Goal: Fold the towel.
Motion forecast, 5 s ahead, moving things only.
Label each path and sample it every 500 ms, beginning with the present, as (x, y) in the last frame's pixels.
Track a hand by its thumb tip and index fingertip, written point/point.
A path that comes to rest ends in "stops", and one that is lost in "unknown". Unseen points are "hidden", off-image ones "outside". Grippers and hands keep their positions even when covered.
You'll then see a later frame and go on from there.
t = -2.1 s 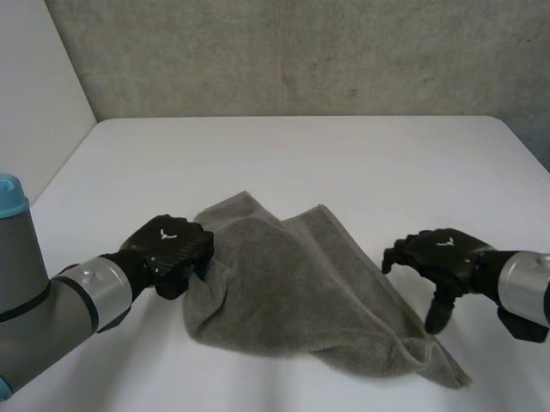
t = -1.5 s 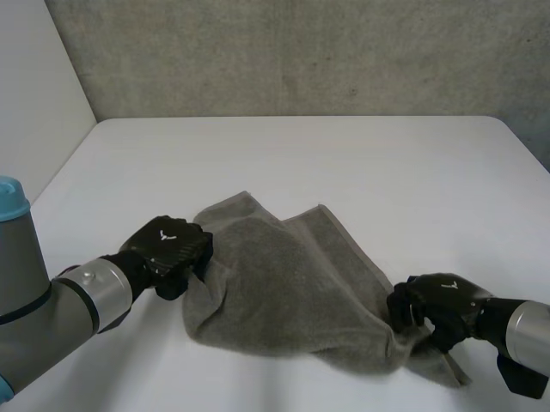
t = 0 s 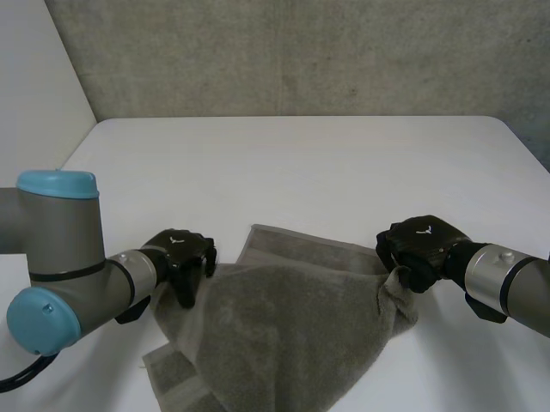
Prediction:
grey towel: (277, 324) (277, 324) (277, 324) (262, 236) (275, 224) (288, 213) (291, 212) (293, 214) (279, 129) (284, 191) (275, 101)
left robot hand: (187, 305)/(210, 274) (192, 296)/(205, 285) (209, 309)/(243, 264) (205, 176)/(217, 161) (194, 220)/(210, 186) (184, 265)/(203, 211) (167, 271)/(185, 224) (141, 254)/(155, 228) (30, 86)/(45, 41) (116, 105)/(128, 82) (110, 93)/(118, 69)
right robot hand: (414, 288)/(388, 270) (415, 286)/(389, 268) (415, 287)/(389, 269) (412, 176)/(394, 158) (407, 211)/(385, 187) (402, 245)/(376, 216) (406, 251)/(382, 222) (417, 241)/(397, 217) (522, 60)/(498, 34) (453, 77)/(430, 53) (431, 88)/(406, 67)

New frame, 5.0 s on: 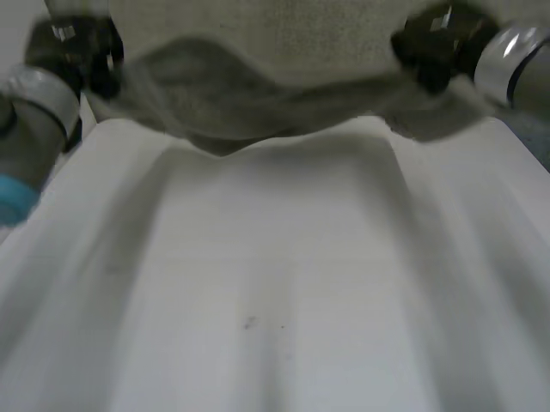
grey towel: (275, 101) (279, 199) (282, 203) (279, 197) (305, 233) (322, 264) (322, 249) (322, 241) (322, 243) (321, 243) (318, 245)
left robot hand: (110, 93)/(118, 69) (112, 223)/(121, 204) (107, 221)/(115, 204) (105, 221)/(114, 203) (100, 304)/(117, 280) (129, 257)/(150, 233) (152, 233)/(172, 191) (165, 229)/(185, 169) (163, 252)/(184, 179) (163, 262)/(184, 182) (163, 260)/(183, 179)
right robot hand: (431, 88)/(406, 67) (405, 263)/(382, 242) (412, 270)/(396, 238) (444, 251)/(429, 230) (524, 297)/(486, 273) (497, 245)/(464, 225) (481, 224)/(450, 189) (472, 217)/(442, 168) (481, 244)/(454, 199) (449, 263)/(426, 241) (336, 241)/(312, 219)

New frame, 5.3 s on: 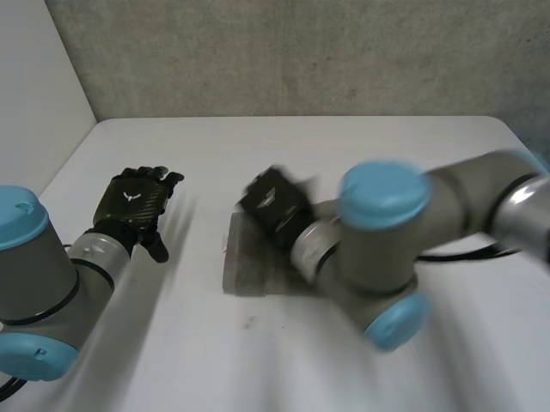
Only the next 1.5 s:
grey towel: (316, 245) (313, 249) (308, 247) (266, 256)
left robot hand: (163, 259)/(182, 178) (166, 263)/(186, 180) (169, 265)/(190, 183) (160, 221)/(167, 131)
right robot hand: (268, 227)/(243, 207) (359, 257)/(321, 211) (416, 266)/(393, 235) (230, 296)/(207, 266)

